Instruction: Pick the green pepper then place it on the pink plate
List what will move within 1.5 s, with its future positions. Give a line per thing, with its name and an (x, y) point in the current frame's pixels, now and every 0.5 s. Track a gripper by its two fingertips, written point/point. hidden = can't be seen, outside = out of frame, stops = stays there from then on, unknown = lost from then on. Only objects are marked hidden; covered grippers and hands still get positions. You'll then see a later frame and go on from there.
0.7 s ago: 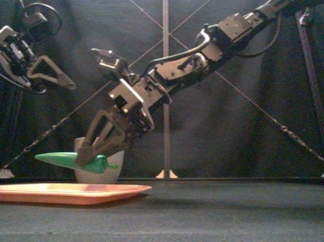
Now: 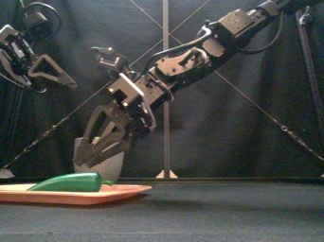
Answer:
left gripper: (76, 86)/(74, 87) (76, 85)/(74, 87) (80, 78)/(78, 80) (83, 71)/(81, 73)
right gripper: (77, 164)/(84, 169) (122, 87)/(125, 95) (170, 72)/(169, 81) (196, 63)/(195, 71)

